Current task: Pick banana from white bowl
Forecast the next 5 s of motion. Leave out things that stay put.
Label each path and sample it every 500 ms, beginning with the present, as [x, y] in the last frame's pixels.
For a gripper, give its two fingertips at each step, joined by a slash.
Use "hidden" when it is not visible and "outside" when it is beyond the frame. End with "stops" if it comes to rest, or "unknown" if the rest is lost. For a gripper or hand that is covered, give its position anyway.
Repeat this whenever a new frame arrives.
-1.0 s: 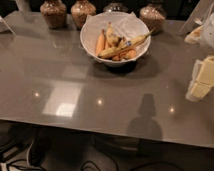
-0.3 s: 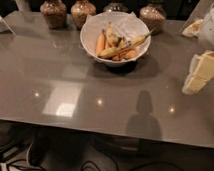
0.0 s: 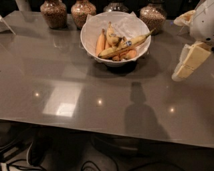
robot gripper: [175, 79]/[174, 22] [157, 61]/[156, 10] [150, 55]/[149, 5] [148, 52]/[143, 5] [144, 49]/[136, 9] [140, 46]/[133, 19] [134, 46]/[131, 30] [134, 49]/[130, 34] [133, 49]/[130, 36] stops

